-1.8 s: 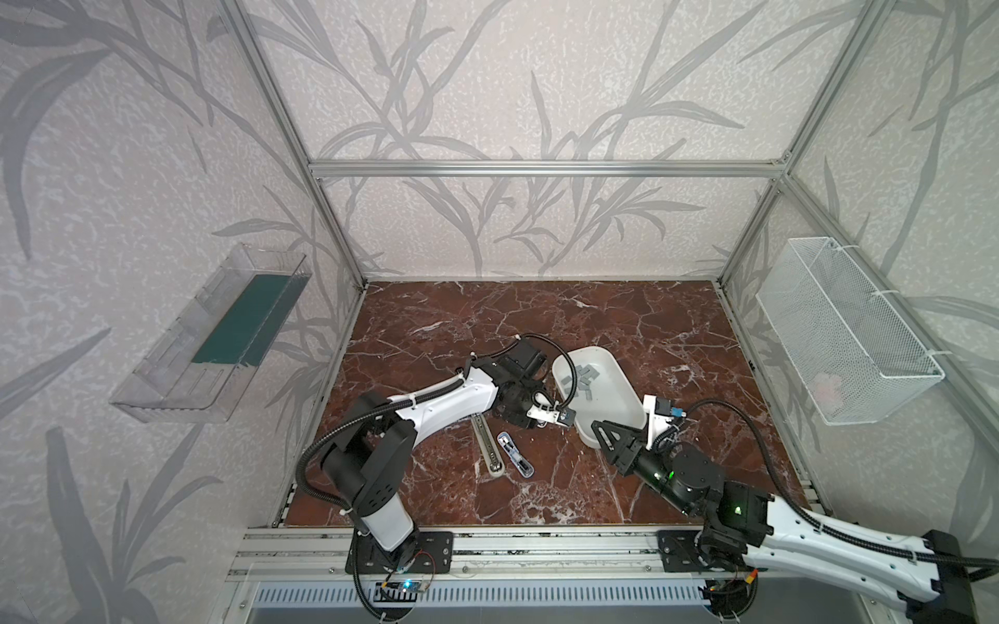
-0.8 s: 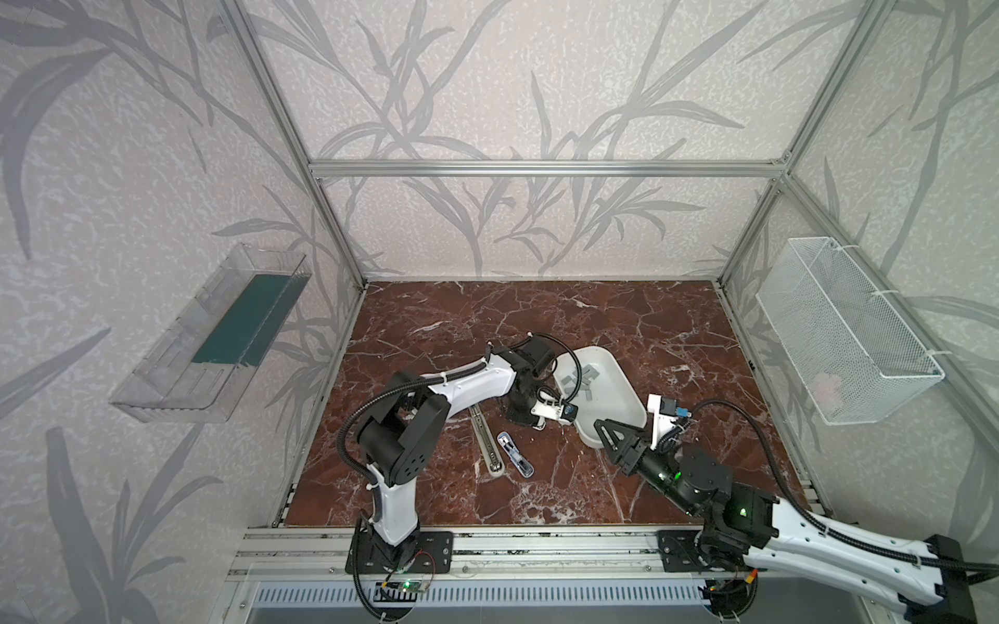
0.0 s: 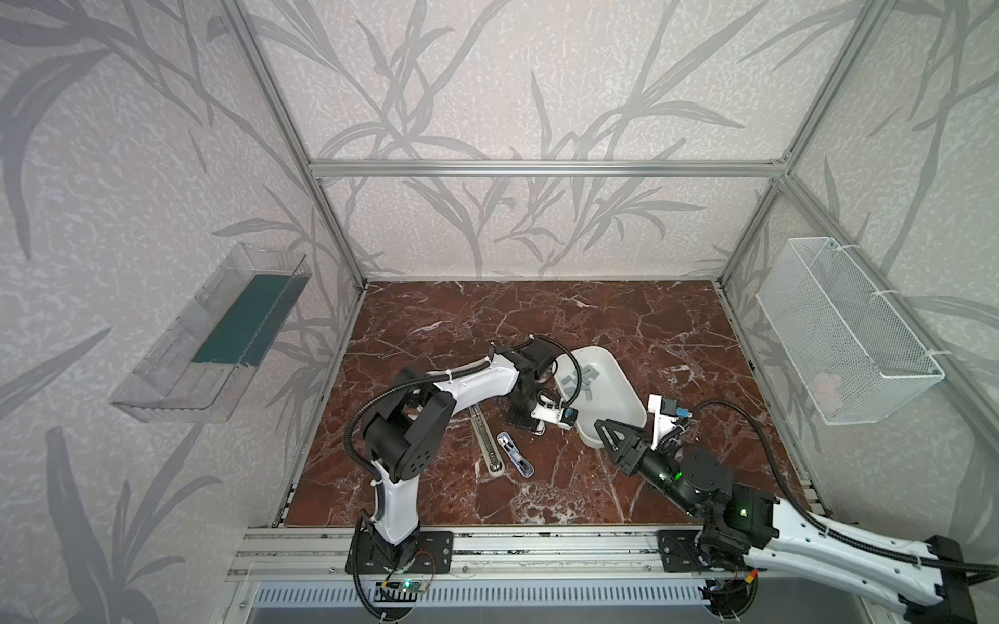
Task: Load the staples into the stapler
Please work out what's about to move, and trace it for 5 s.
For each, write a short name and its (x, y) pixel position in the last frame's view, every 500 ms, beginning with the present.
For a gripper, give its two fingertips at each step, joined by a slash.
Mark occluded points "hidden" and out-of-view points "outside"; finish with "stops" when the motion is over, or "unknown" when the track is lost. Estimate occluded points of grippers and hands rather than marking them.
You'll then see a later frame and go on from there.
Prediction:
small white stapler: (535, 417) (543, 406) (540, 413) (545, 415) (548, 417) (549, 420) (553, 412) (553, 405) (558, 409) (559, 415) (558, 419)
robot's left gripper: (538, 423)/(535, 430) (547, 405)/(544, 413) (554, 411)/(551, 420) (560, 409)/(557, 419) (566, 417)/(562, 426) (566, 422)/(562, 431) (556, 408)/(553, 418) (536, 392)/(535, 402) (525, 385)/(523, 400) (549, 397)/(545, 415) (565, 419)/(558, 437)
robot's right gripper: (596, 422)/(604, 422) (597, 422)/(605, 422) (588, 427)/(594, 426) (566, 430)/(573, 427) (568, 428)/(572, 427) (567, 428)/(569, 428) (570, 418)/(571, 418) (577, 412)/(578, 411) (580, 421)/(581, 421) stops

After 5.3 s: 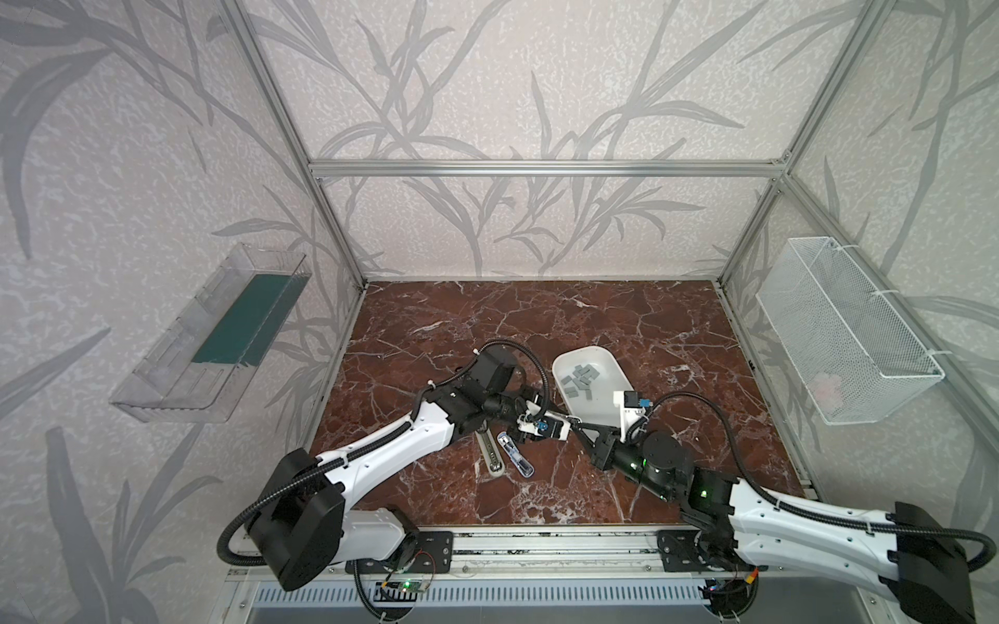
small white stapler: (557, 418) (557, 419) (551, 421) (542, 432) (539, 448) stops
robot's left gripper: (568, 415)/(563, 434) (572, 421)/(570, 427) (568, 419)/(566, 424) (550, 440)/(547, 445) (545, 469)/(541, 472) (552, 464)/(548, 468) (562, 449)/(548, 465) (562, 432)/(548, 450) (542, 432)/(527, 449) (539, 435)/(523, 450) (555, 416)/(542, 437)
robot's right gripper: (574, 425)/(575, 425) (572, 428)/(573, 428) (575, 426)/(580, 426) (597, 418)/(604, 419) (599, 420)/(606, 421) (598, 420)/(606, 421) (597, 421)/(606, 422) (600, 420)/(608, 420) (604, 419)/(613, 419) (605, 419)/(613, 420) (613, 409)/(626, 410)

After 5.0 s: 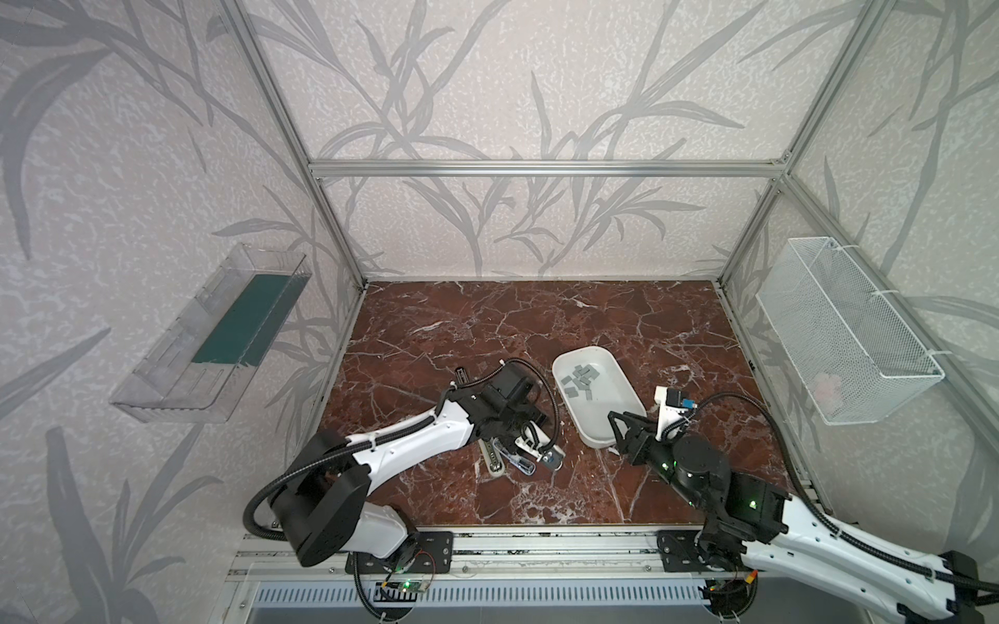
robot's left gripper: (551, 423)/(537, 442) (507, 318)/(546, 342) (407, 373)/(452, 369) (403, 393)/(448, 388) (404, 392)/(448, 388) (403, 392)/(448, 388) (403, 392)/(448, 388) (403, 392)/(448, 388) (408, 407)/(451, 399) (404, 425)/(443, 409) (394, 434)/(432, 414)
robot's right gripper: (610, 413)/(622, 414) (604, 361)/(619, 360) (591, 360)/(602, 358) (587, 382)/(597, 382) (586, 397)/(596, 396) (586, 395)/(593, 395) (586, 394)/(592, 393) (585, 390)/(589, 390) (590, 389)/(594, 388) (557, 404)/(561, 402) (487, 432)/(491, 430)

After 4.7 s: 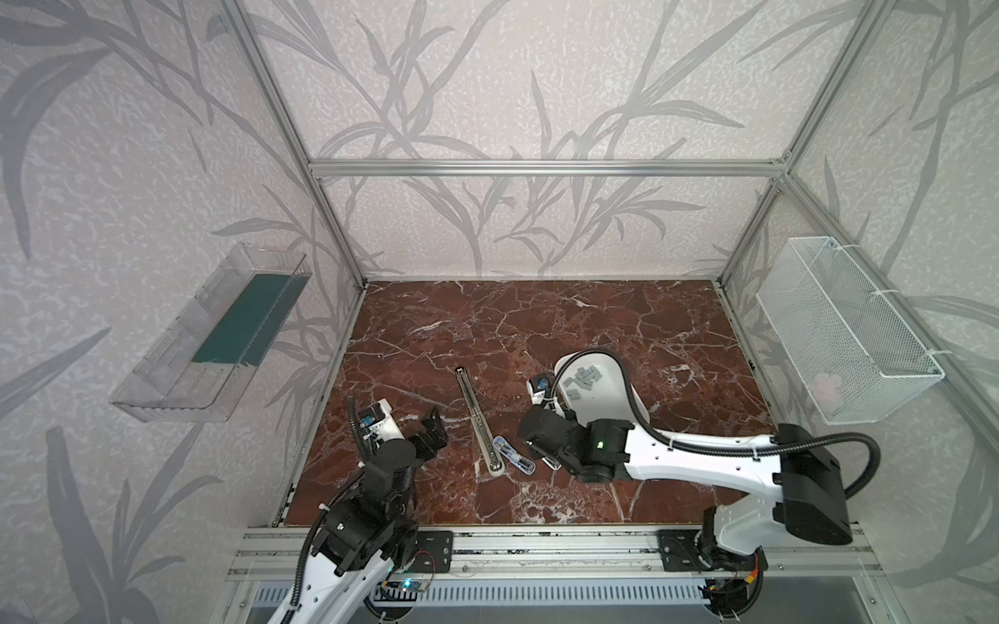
robot's left gripper: (398, 426)/(435, 409) (399, 439)/(434, 416) (415, 436)/(447, 416) stops
robot's right gripper: (532, 420)/(536, 419) (478, 443)/(481, 441) (477, 449)/(481, 448) (476, 449)/(480, 447) (480, 450)/(483, 448) stops

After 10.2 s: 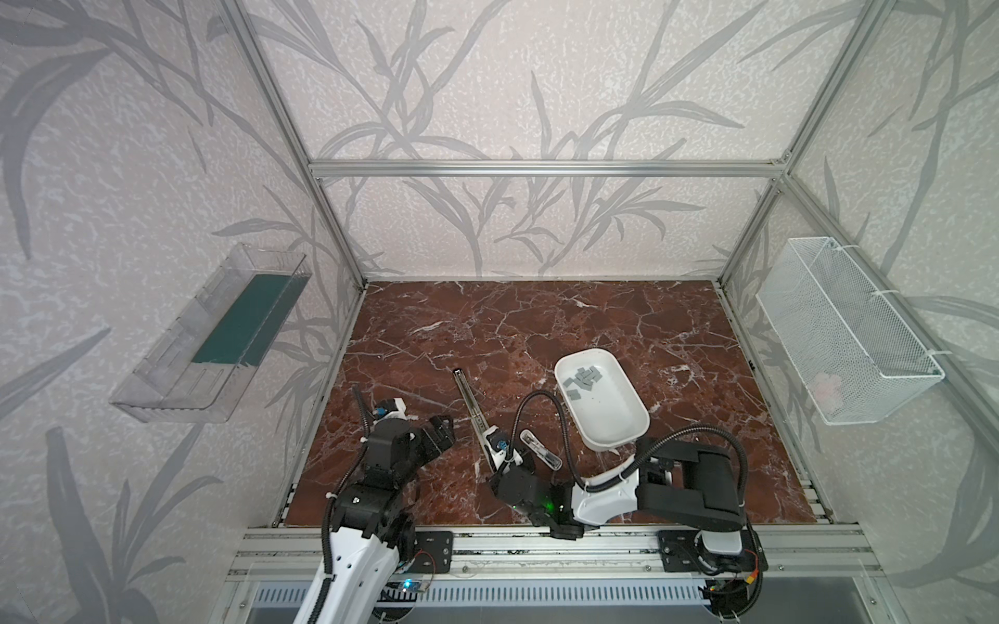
robot's right gripper: (487, 445)/(490, 443) (488, 445)/(491, 442) (488, 446)/(491, 443) (488, 445)/(491, 443) (493, 452)/(497, 449) (493, 457)/(505, 449) (491, 439)/(508, 430) (556, 391)/(576, 386) (602, 389)/(617, 389) (586, 380)/(598, 379) (579, 381)/(590, 379)

